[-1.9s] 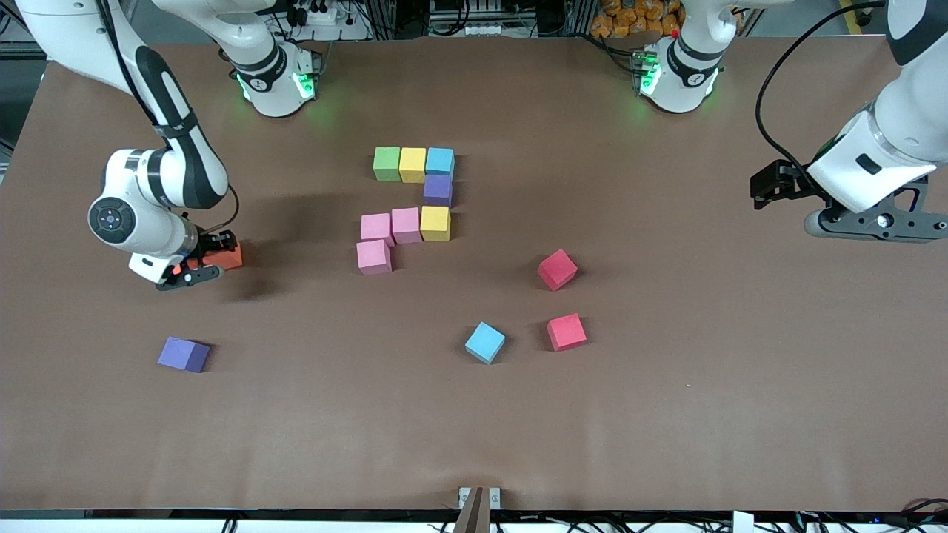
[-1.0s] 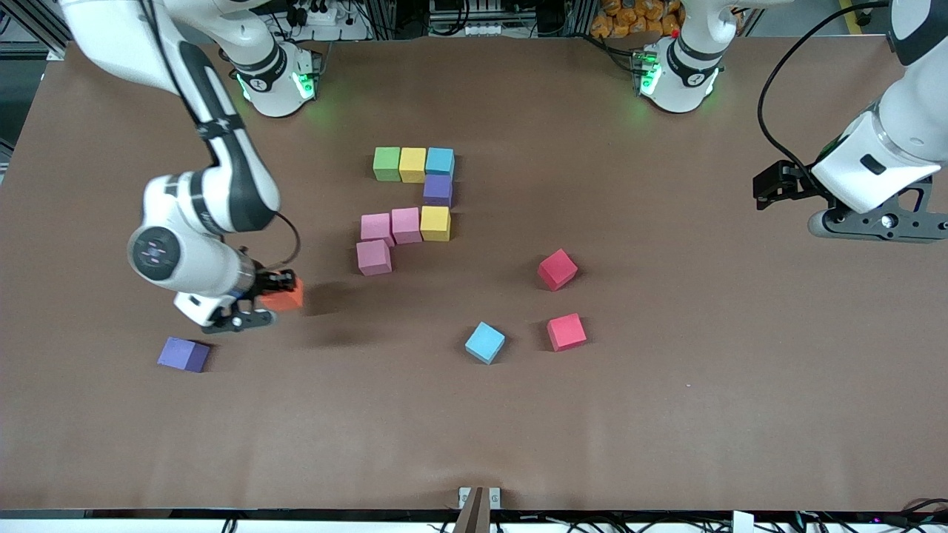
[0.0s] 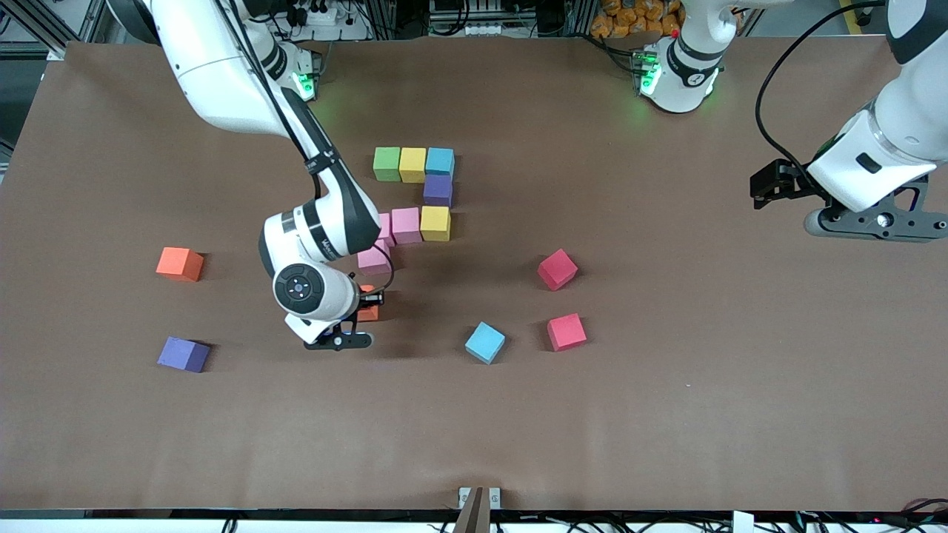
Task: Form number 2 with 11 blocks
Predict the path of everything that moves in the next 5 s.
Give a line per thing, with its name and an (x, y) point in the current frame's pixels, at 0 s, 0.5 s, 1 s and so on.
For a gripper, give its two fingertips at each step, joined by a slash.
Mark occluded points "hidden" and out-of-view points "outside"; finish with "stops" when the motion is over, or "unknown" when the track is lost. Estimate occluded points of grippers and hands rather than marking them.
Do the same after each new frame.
orange block: (361, 303) (373, 298) (377, 295) (376, 293) (378, 292) (376, 289) stops
robot's right gripper: (349, 302)/(372, 301) (365, 295)/(387, 294) (364, 295)/(386, 293) (365, 293)/(387, 291) (365, 291)/(387, 289) (363, 289)/(386, 287) (363, 287)/(385, 285) (363, 286)/(385, 285) (364, 284)/(386, 282) (364, 283)/(386, 281) (355, 279)/(394, 275)

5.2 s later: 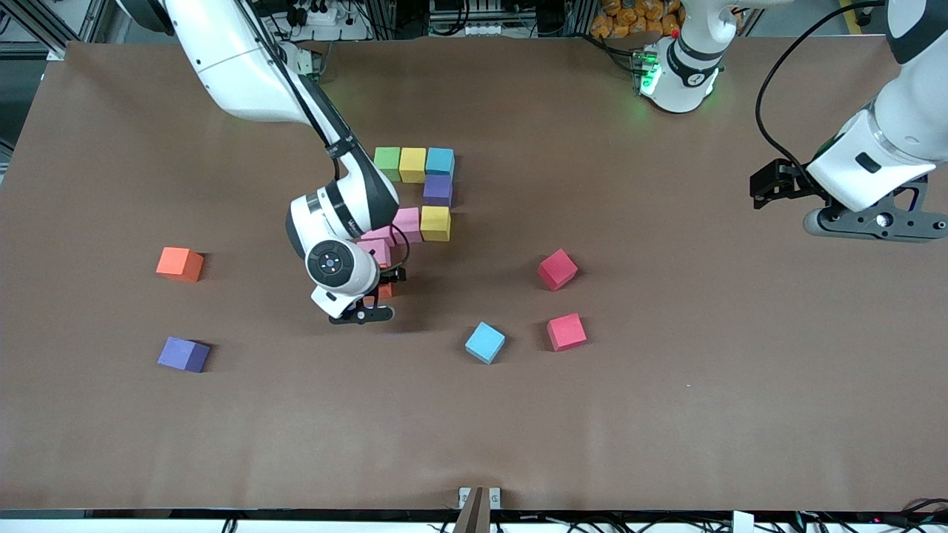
purple block: (184, 354) (184, 354) (184, 354) (184, 354) (184, 354) (184, 354) (184, 354) (184, 354) (201, 357) (253, 356) (328, 327)
robot's left gripper: (758, 205)/(824, 209) (758, 205)/(824, 209) (756, 204)/(822, 209) (708, 213)/(766, 223) (612, 236)/(666, 249) (584, 257)/(634, 267) (579, 273)/(625, 260) (559, 288)/(596, 265) (555, 288)/(587, 263) (548, 280)/(577, 255) (541, 277)/(569, 252)
robot's right gripper: (355, 281)/(394, 277) (341, 288)/(382, 287) (254, 314)/(295, 321) (164, 333)/(201, 350) (143, 349)/(181, 361) (150, 352)/(187, 364) (155, 352)/(192, 363) (162, 353)/(192, 362) (178, 357)/(200, 364) (236, 355)/(255, 365) (311, 328)/(328, 342)

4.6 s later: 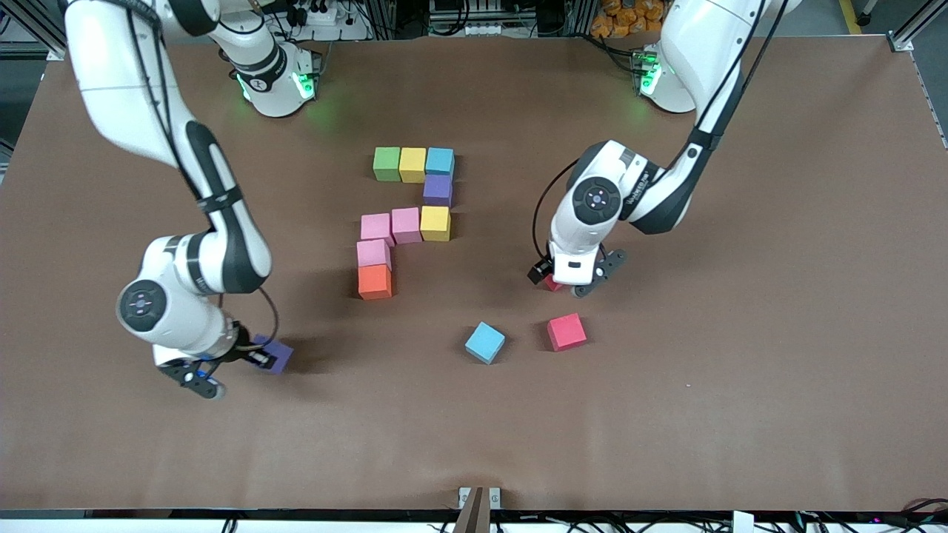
purple block: (268, 354) (347, 319) (394, 293) (402, 284) (405, 280) stops
robot's right gripper: (251, 352)/(269, 362) (332, 317)/(349, 332) (391, 281)/(403, 300) (390, 273)/(396, 294) (396, 269)/(401, 291) stops

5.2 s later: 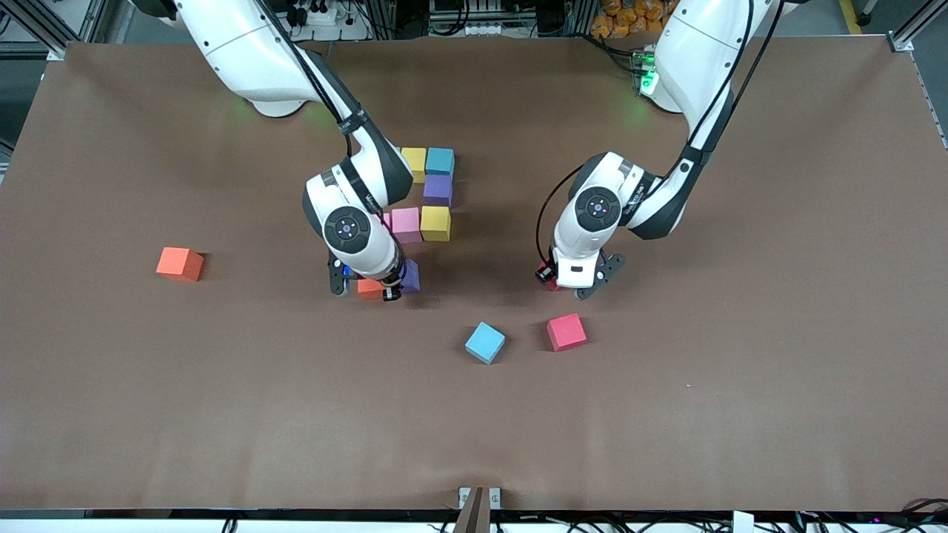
red block: (557, 269) (557, 269) (557, 269) (557, 269) (557, 270) (553, 274) (519, 277) (489, 277) (463, 284) (442, 285) (439, 287)
robot's left gripper: (546, 277)/(563, 262) (546, 277)/(563, 262) (546, 277)/(564, 262) (546, 277)/(564, 262) (546, 277)/(564, 262) (545, 281)/(563, 264) (513, 284)/(528, 264) (483, 286)/(493, 264) (457, 298)/(463, 275) (436, 296)/(437, 273) (434, 297)/(433, 274)
robot's right gripper: (397, 265)/(398, 286) (395, 267)/(397, 287) (390, 264)/(393, 294) (389, 261)/(392, 299) (387, 263)/(390, 303) (326, 278)/(342, 316) (241, 272)/(274, 300) (169, 266)/(213, 274) (124, 258)/(174, 258) (95, 241)/(148, 239) (69, 226)/(124, 226)

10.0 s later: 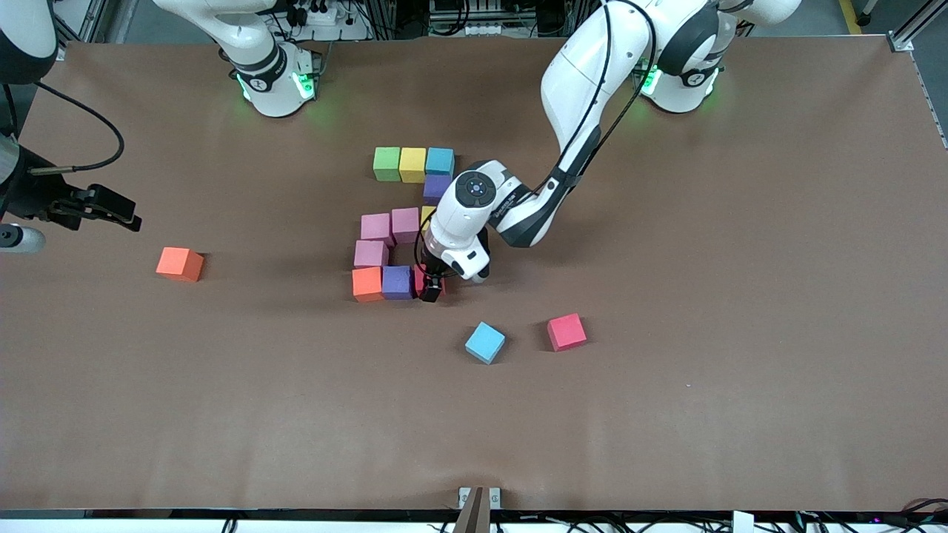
robot's left gripper: (423, 298)/(423, 265) (420, 299)/(421, 266) (422, 303)/(422, 269) (419, 300)/(420, 264) (431, 296)/(433, 257) (465, 292)/(486, 255) (511, 283)/(551, 260) (559, 279)/(609, 269) (603, 272)/(657, 268) (622, 244)/(681, 242) (679, 228)/(743, 227)
robot's right gripper: (82, 225)/(138, 226) (82, 225)/(137, 226) (77, 225)/(133, 226) (55, 225)/(114, 227) (48, 224)/(107, 226) (43, 223)/(102, 226) (46, 220)/(105, 220) stops

